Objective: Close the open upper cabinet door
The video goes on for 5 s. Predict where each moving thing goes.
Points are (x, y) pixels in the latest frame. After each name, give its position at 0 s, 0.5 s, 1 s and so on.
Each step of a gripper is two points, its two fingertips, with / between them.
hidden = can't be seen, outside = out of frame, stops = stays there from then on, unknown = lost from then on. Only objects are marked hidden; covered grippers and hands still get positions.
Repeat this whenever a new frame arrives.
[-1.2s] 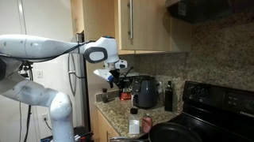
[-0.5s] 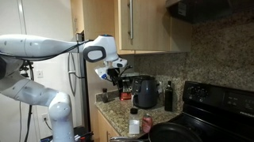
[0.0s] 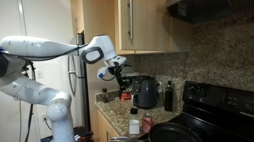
gripper: (125, 90)/(122, 84) (121, 92)/(124, 86) (115, 90)/(121, 82) (121, 77)/(130, 68) (125, 74)/(136, 63) (115, 81)/(132, 68) (106, 70)/(124, 50) (131, 38)/(138, 20) (143, 32)/(145, 16) (134, 44)/(134, 32) (114, 52)/(114, 43)

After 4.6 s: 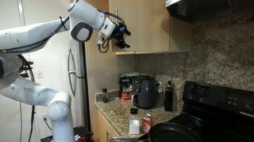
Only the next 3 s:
wooden cabinet door with metal handle: (140, 25) (143, 25) (145, 26) (146, 26) (148, 26) (150, 26) (151, 26)
gripper: (130, 46)/(130, 35) (111, 52)/(111, 43) (116, 53)/(114, 46) (119, 52)/(116, 46) (127, 49)/(125, 42) (133, 49)/(131, 42) (130, 55)/(129, 49)

